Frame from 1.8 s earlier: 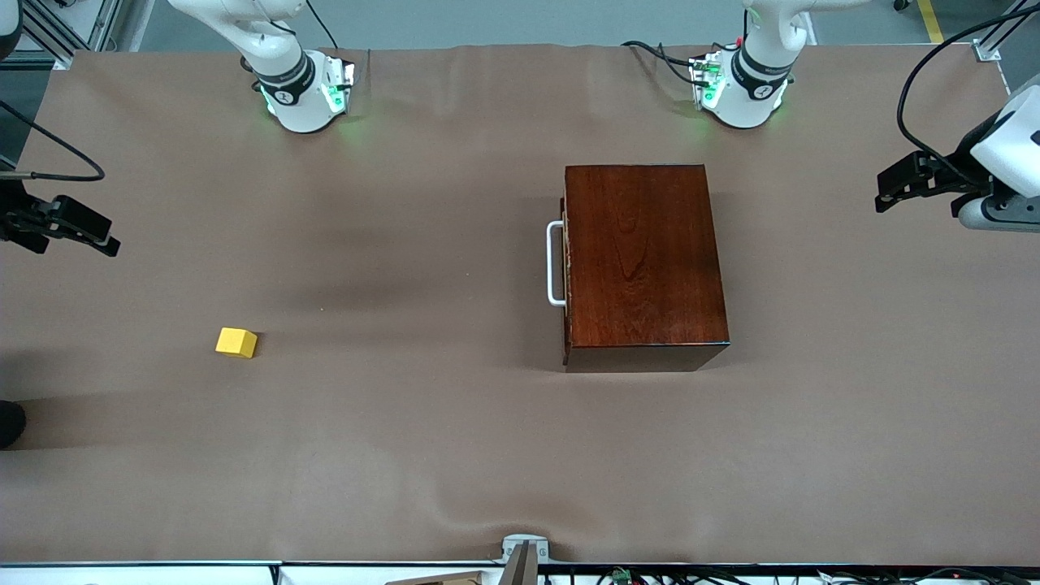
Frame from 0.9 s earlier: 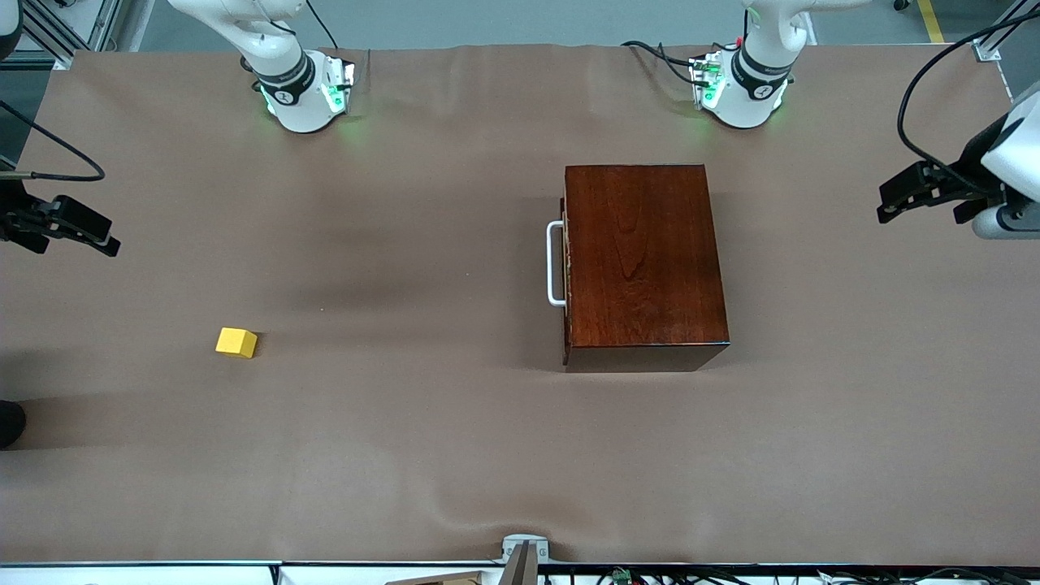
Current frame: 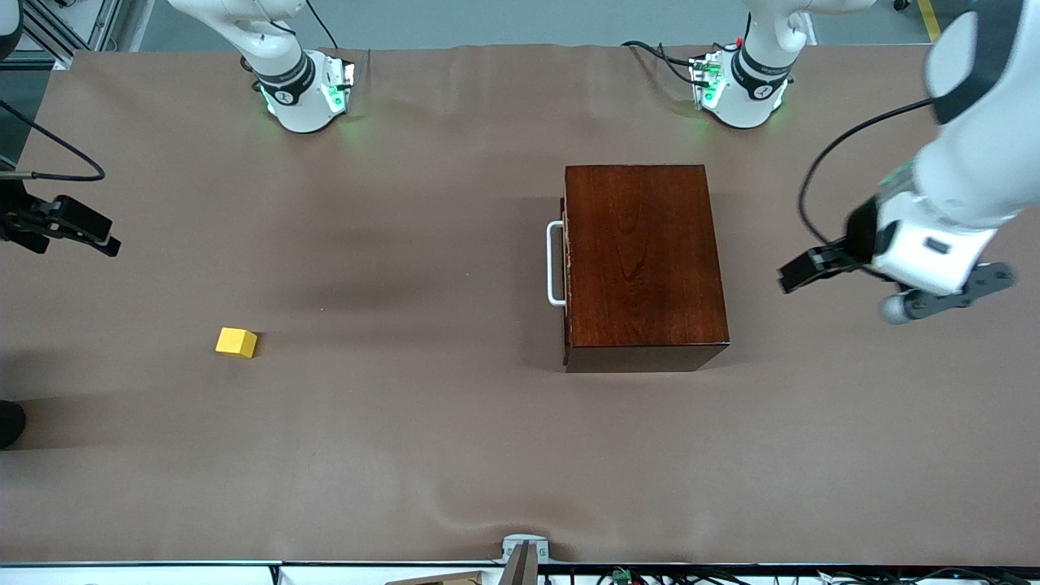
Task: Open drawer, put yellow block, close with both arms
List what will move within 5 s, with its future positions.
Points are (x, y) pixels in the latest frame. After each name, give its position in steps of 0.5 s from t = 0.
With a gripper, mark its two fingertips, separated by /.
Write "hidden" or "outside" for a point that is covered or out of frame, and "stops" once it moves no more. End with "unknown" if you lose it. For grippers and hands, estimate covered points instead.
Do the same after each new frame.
robot's left gripper: (782, 287)/(840, 267) (681, 290)/(735, 267) (608, 277)/(663, 261) (554, 278)/(609, 264) (509, 279)/(559, 266) (503, 275)/(552, 266) (500, 281)/(548, 275) (503, 272)/(549, 266) stops

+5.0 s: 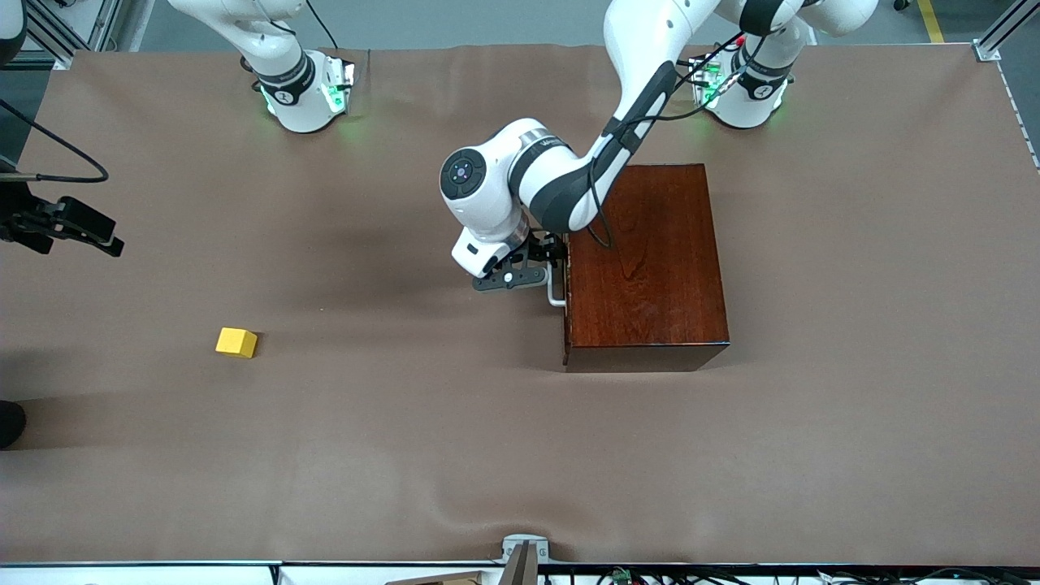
wooden drawer with white handle: (627, 267) (622, 267) (614, 267) (602, 267) (587, 267) (577, 267) (569, 267) (561, 267) stops
robot's left gripper: (509, 270)/(552, 263) (501, 271)/(544, 263) (489, 275)/(533, 266) (478, 277)/(522, 267) (463, 276)/(507, 267) (454, 276)/(499, 267) (446, 275)/(491, 267) (438, 273)/(483, 266) (433, 272)/(479, 266) (431, 264)/(480, 258) (514, 303)/(566, 284)
robot's right gripper: (52, 247)/(117, 250) (52, 247)/(117, 250) (52, 247)/(117, 250) (52, 247)/(117, 250) (52, 247)/(117, 250) (52, 247)/(117, 250) (53, 247)/(119, 249) (56, 249)/(120, 252) (59, 255)/(123, 257) (44, 270)/(106, 271) (100, 312)/(154, 312)

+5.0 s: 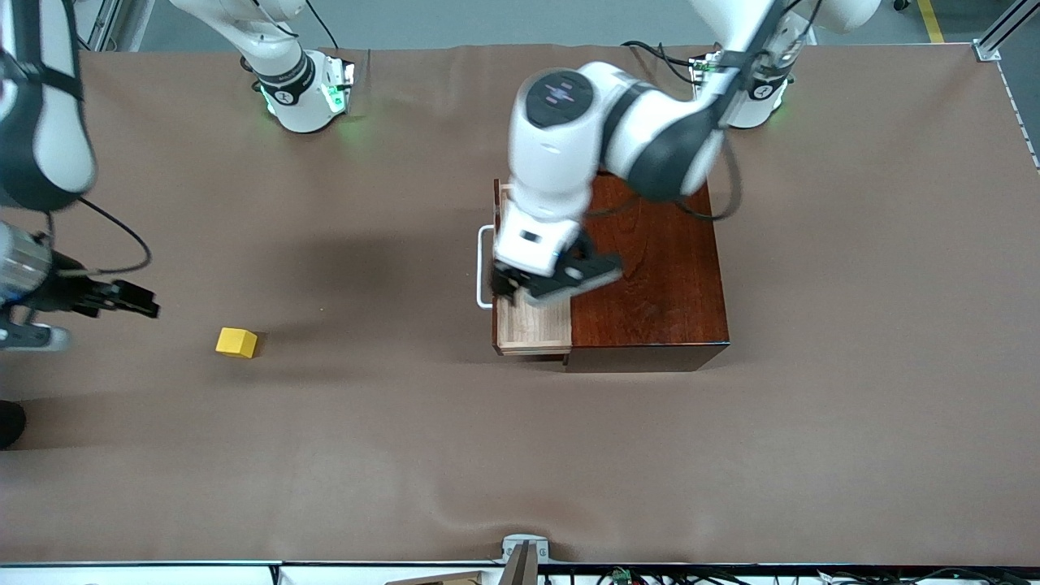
yellow block: (237, 343) (237, 343) (237, 343) (237, 343) (226, 342) (195, 338) (181, 316) (255, 270) (431, 248) (529, 239) (527, 263)
robot's left gripper: (513, 303)/(565, 284) (632, 348)/(682, 319) (799, 370)/(853, 343) (905, 368)/(965, 352) (911, 340)/(978, 336) (893, 250)/(957, 247) (907, 236)/(974, 234) (898, 238)/(963, 235) (892, 241)/(956, 238) (890, 239)/(954, 238) (880, 239)/(945, 238)
robot's right gripper: (99, 311)/(154, 312) (167, 346)/(212, 347) (193, 347)/(235, 347) (200, 345)/(240, 345) (211, 340)/(248, 340) (212, 344)/(236, 344) (143, 306)/(174, 306) (232, 268)/(265, 267) (434, 238)/(466, 242) (523, 246)/(553, 249) (518, 268)/(546, 273)

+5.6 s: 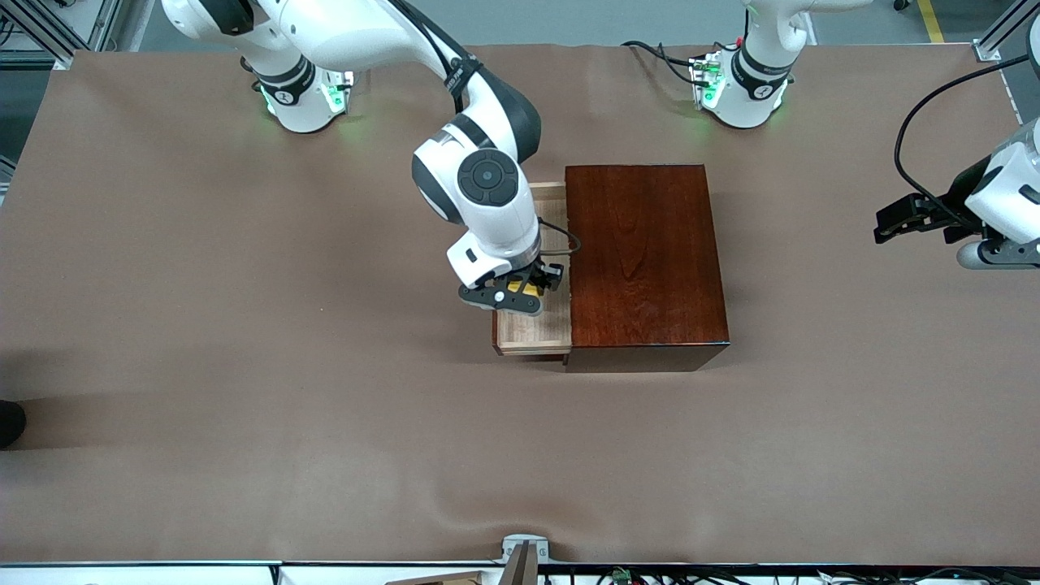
robot's left gripper: (879, 238)/(944, 238) (879, 238)/(943, 238) (879, 238)/(943, 238) (878, 238)/(943, 238) (877, 239)/(942, 239) (868, 240)/(932, 240) (786, 240)/(848, 235) (696, 227)/(755, 215) (595, 216)/(648, 196) (524, 227)/(569, 201) (472, 237)/(506, 204)
robot's right gripper: (512, 284)/(540, 289) (513, 290)/(541, 294) (514, 291)/(542, 294) (511, 291)/(544, 295) (498, 282)/(548, 288) (420, 240)/(478, 249) (228, 232)/(292, 238) (89, 231)/(155, 233) (52, 226)/(116, 232) stops

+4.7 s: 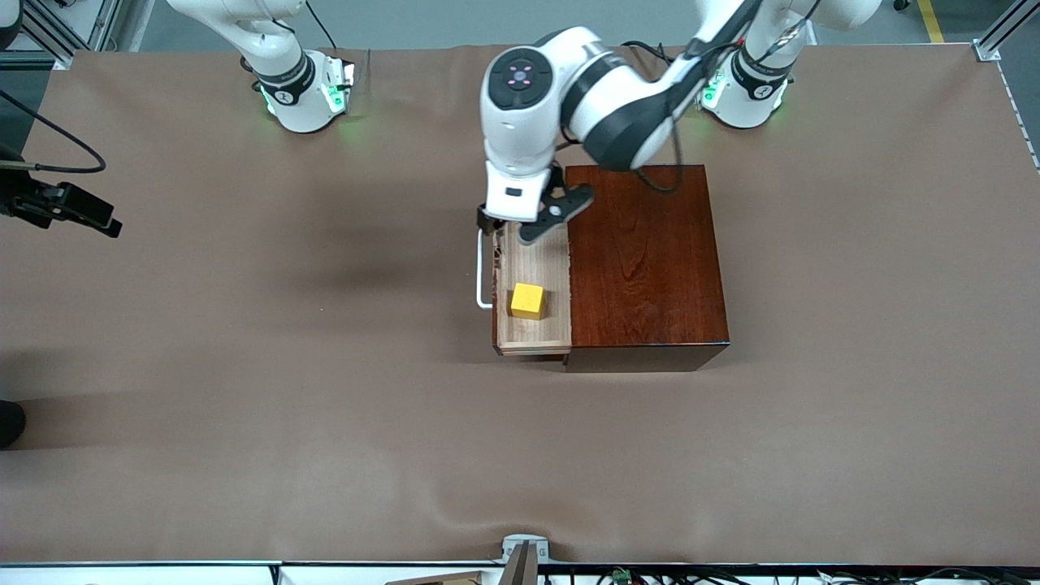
yellow block: (528, 301) (528, 301) (528, 301) (528, 301) (531, 300) (543, 300) (552, 301) hidden hidden hidden hidden
wooden drawer with white handle: (559, 267) (559, 267) (559, 267) (559, 267) (563, 267) (575, 267) (606, 267) (627, 267) stops
robot's left gripper: (498, 231)/(539, 202) (463, 246)/(492, 210) (475, 277)/(484, 235) (481, 290)/(485, 249) (487, 293)/(488, 252) (503, 291)/(502, 248) (533, 292)/(528, 248) (564, 292)/(557, 248) (561, 289)/(556, 244) (574, 291)/(578, 241) (644, 321)/(653, 267)

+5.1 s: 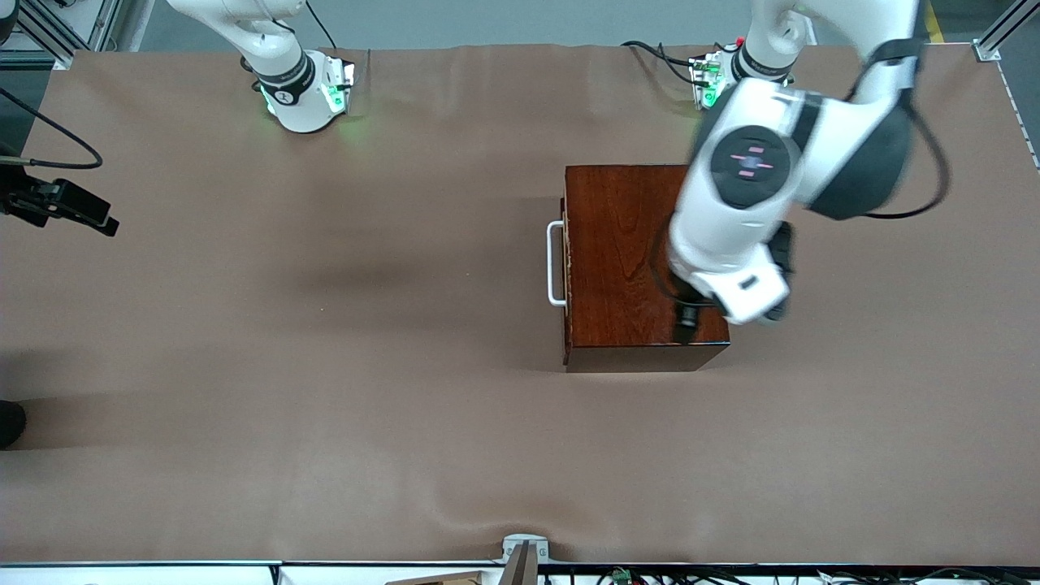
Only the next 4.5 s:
robot's left gripper: (676, 330)/(685, 275) (786, 332)/(801, 276) (863, 291)/(891, 243) (913, 252)/(958, 221) (914, 224)/(973, 210) (898, 212)/(968, 209) (899, 204)/(972, 208) (878, 206)/(950, 207) stops

